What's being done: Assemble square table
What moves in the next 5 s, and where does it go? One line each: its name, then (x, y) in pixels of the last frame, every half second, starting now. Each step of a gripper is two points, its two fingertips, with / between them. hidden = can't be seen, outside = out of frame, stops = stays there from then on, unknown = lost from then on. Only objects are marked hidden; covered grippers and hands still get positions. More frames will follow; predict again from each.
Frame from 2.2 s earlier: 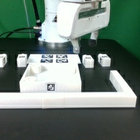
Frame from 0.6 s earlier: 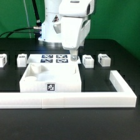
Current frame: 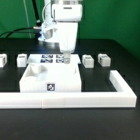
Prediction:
white square tabletop: (52, 77) (52, 77) (52, 77) (52, 77) (52, 77) (53, 77) (71, 80) (83, 83) (87, 83) stops
gripper: (67, 62)/(66, 56) (63, 64)/(62, 58) (59, 69)/(59, 62) (59, 70)/(59, 66) (59, 68)/(59, 67) (60, 68)/(60, 67) (73, 71)/(73, 70) (86, 73)/(86, 73) (90, 74)/(90, 73) (91, 76)/(89, 71) (91, 78)/(89, 70)

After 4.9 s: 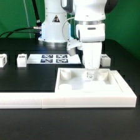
gripper: (91, 78)/(89, 70) (88, 66)/(90, 60) (89, 59)/(93, 54) (88, 56)/(101, 53) (88, 56)/(105, 53) (96, 55)/(114, 53) (96, 55)/(113, 53) (96, 53)/(113, 51) (96, 52)/(113, 51) (97, 56)/(114, 54) (96, 57)/(112, 56)

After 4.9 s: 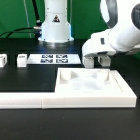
white table leg: (104, 60) (104, 60) (105, 60) (104, 54) (102, 50) (102, 51) (102, 49) (101, 46) (102, 47) (103, 50) (103, 54)
gripper: (97, 57)/(113, 56) (97, 58)/(111, 57) (101, 58)/(108, 58) (99, 53)/(106, 52) (98, 49)/(106, 49) (95, 51)/(104, 50) (96, 50)/(104, 49) (95, 48)/(104, 47) (94, 48)/(103, 47) (98, 52)/(108, 51) (97, 58)/(106, 57)

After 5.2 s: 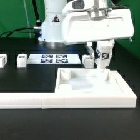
white table leg: (104, 55) (112, 61) (113, 66) (114, 69) (115, 72) (115, 73) stops
gripper: (97, 59)/(107, 58) (105, 65)/(115, 63) (105, 70)/(116, 68) (105, 72)/(116, 71) (107, 78)/(118, 76) (105, 78)/(119, 76) (100, 78)/(123, 75) (101, 64)/(125, 62) (101, 66)/(125, 62) (102, 66)/(126, 61) (104, 70)/(128, 64)

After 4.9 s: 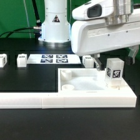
gripper: (104, 69)/(127, 64) (109, 68)/(123, 65) (109, 68)/(120, 66) (106, 67)/(119, 67) (107, 67)/(118, 68) (108, 67)/(116, 69) (103, 67)/(127, 69) (102, 69)/(129, 67) (103, 70)/(128, 66) (108, 69)/(122, 67) (108, 69)/(119, 67)

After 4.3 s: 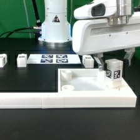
gripper: (106, 70)/(124, 66) (109, 69)/(120, 67) (107, 69)/(119, 68) (107, 68)/(118, 69) (108, 68)/(117, 69) (101, 68)/(126, 69) (101, 68)/(128, 67) (102, 68)/(127, 66) (109, 68)/(120, 67) (107, 68)/(118, 67) (108, 68)/(120, 68)

